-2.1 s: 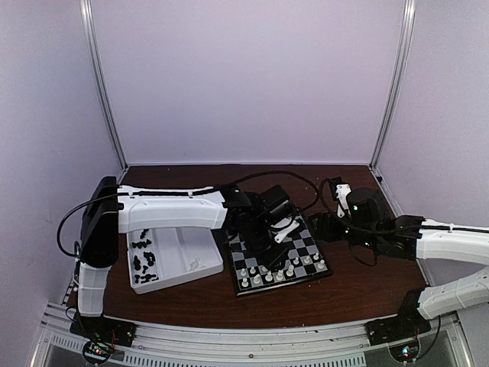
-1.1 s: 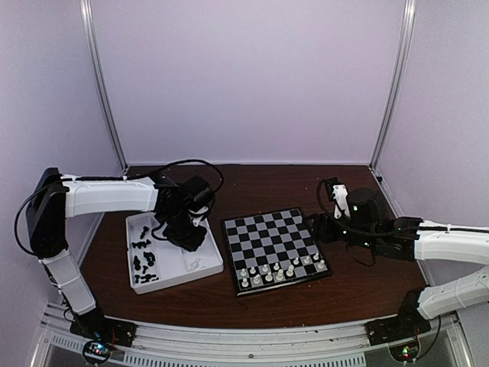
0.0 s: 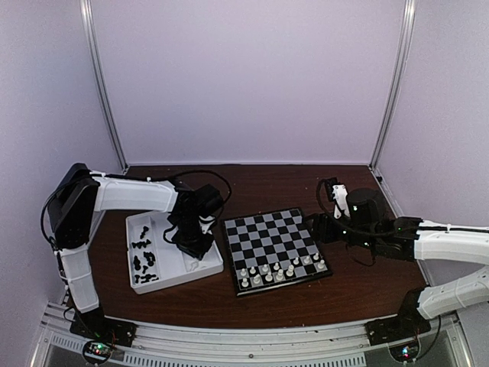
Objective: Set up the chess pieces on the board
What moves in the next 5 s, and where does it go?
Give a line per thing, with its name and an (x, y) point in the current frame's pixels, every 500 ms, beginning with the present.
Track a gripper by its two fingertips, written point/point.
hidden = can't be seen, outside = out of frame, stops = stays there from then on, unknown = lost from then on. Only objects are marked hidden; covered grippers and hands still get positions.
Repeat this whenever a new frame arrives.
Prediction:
white chess pawn: (196, 263) (206, 253) (218, 241) (230, 230) (245, 242) (246, 248) (246, 249) (246, 249) (246, 249) hidden hidden
left gripper: (196, 260)/(202, 258) (207, 252)/(211, 249) (218, 241)/(222, 238) (229, 231)/(232, 227) (244, 243)/(248, 238) (245, 251)/(250, 245) (243, 249)/(249, 242) (239, 240)/(245, 233) (188, 243)/(198, 229) (171, 250)/(181, 234) (169, 252)/(179, 237)
right gripper: (304, 219)/(311, 234) (300, 219)/(307, 234) (295, 220)/(302, 233) (290, 220)/(297, 233) (288, 221)/(295, 234) (287, 222)/(294, 235) (282, 224)/(290, 237) (271, 226)/(281, 238) (244, 239)/(251, 251) (241, 246)/(249, 256) (241, 248)/(248, 257)

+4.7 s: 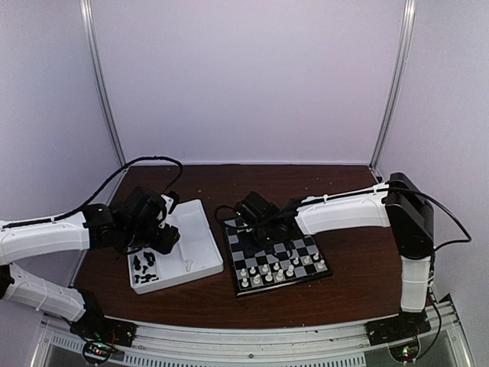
right gripper: (241, 247)/(249, 257) (242, 249)/(248, 257) (243, 251)/(247, 257) (243, 253)/(247, 258) (251, 255)/(255, 259) (265, 258)/(269, 263) (278, 262)/(283, 266) (280, 264)/(285, 268) stops

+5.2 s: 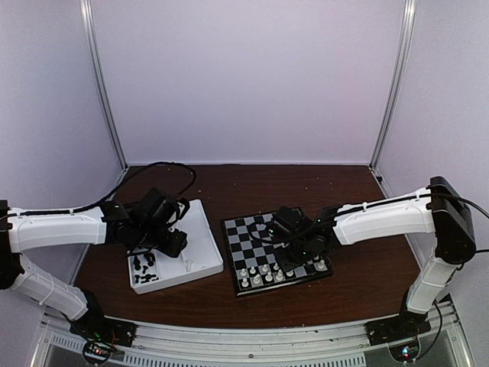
white chess bishop: (188, 265) (188, 265) (188, 265) (187, 266) (186, 267) (186, 267) (185, 265) (189, 249) (195, 232) (200, 216) (200, 215)
left gripper: (177, 256)/(186, 243) (180, 260)/(189, 251) (188, 262)/(196, 258) (187, 263)/(196, 264) (187, 264)/(195, 266) (188, 266)/(194, 267) (186, 264)/(193, 265) (190, 248)/(194, 247) (194, 233)/(198, 229) (198, 219)/(201, 212) (197, 218)/(201, 208)
right gripper: (280, 267)/(287, 271) (277, 255)/(285, 260) (276, 251)/(285, 256) (277, 247)/(286, 253) (280, 244)/(289, 250) (281, 243)/(289, 249) (281, 241)/(290, 247) (256, 235)/(265, 237) (224, 230)/(233, 227) (195, 225)/(204, 217) (198, 221)/(203, 216)

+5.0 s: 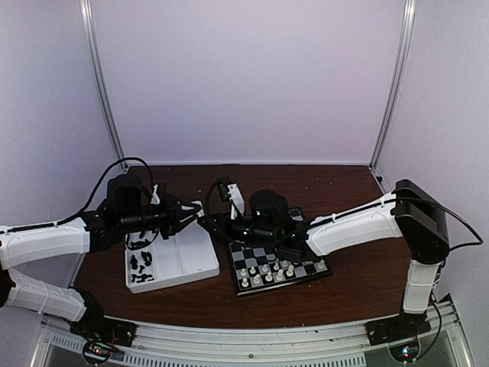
white chess bishop: (200, 215) (204, 214) (217, 222) (219, 235) (215, 239) (213, 240) (212, 238) (212, 235) (216, 224) (220, 222) (219, 220)
left gripper: (197, 218)/(201, 208) (192, 222)/(199, 206) (194, 227)/(201, 206) (205, 253)/(207, 223) (209, 256)/(211, 229) (212, 253)/(214, 233) (214, 245)/(215, 233) (215, 239)/(216, 231) (219, 228)/(220, 222) (219, 225)/(219, 218) (218, 225)/(219, 217)
right gripper: (198, 221)/(202, 216) (204, 222)/(208, 218) (219, 227)/(221, 222) (224, 238)/(223, 233) (220, 242)/(220, 237) (218, 243)/(217, 239) (218, 242)/(217, 237) (221, 240)/(219, 235) (226, 229)/(223, 222) (226, 224)/(218, 215) (224, 226)/(222, 220)

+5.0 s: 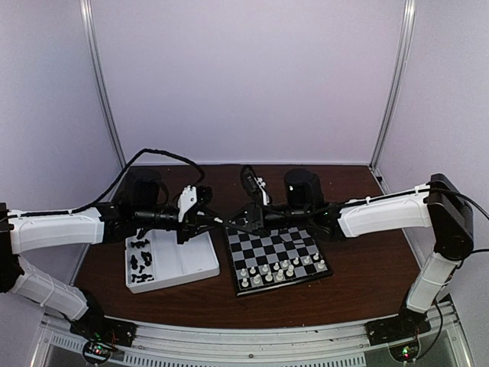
white chess bishop: (219, 220) (237, 221) (281, 237) (307, 253) (305, 262) (302, 267) stops
left gripper: (218, 225)/(219, 217) (218, 232)/(213, 211) (197, 235)/(202, 218) (181, 234)/(193, 222) (182, 239)/(192, 229) (183, 242)/(195, 233) (184, 245)/(196, 235) (185, 246)/(197, 237) (186, 246)/(197, 237) (186, 246)/(197, 237) (186, 249)/(199, 241)
right gripper: (224, 226)/(222, 220) (241, 224)/(240, 219) (284, 239)/(284, 234) (310, 256)/(308, 250) (308, 265)/(305, 259) (306, 270)/(301, 264) (304, 272)/(299, 267) (304, 273)/(298, 267) (303, 273)/(297, 268) (306, 272)/(295, 266) (308, 267)/(297, 260)

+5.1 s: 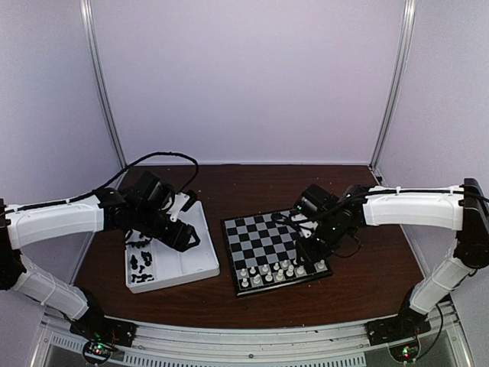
white plastic tray with black chess pieces: (170, 248) (170, 248) (171, 248) (171, 248) (171, 248) (167, 249) (156, 252) (154, 252) (156, 256) stops
left gripper: (186, 249)/(199, 242) (195, 261)/(207, 260) (209, 265)/(217, 265) (205, 265)/(213, 264) (184, 275)/(194, 274) (173, 284)/(183, 282) (175, 278)/(184, 275) (170, 271)/(179, 269) (179, 280)/(188, 278) (184, 259)/(192, 255) (190, 250)/(198, 248)
right gripper: (309, 266)/(297, 259) (310, 250)/(298, 242) (310, 248)/(298, 240) (310, 247)/(298, 239) (309, 246)/(297, 238) (309, 245)/(296, 236) stops

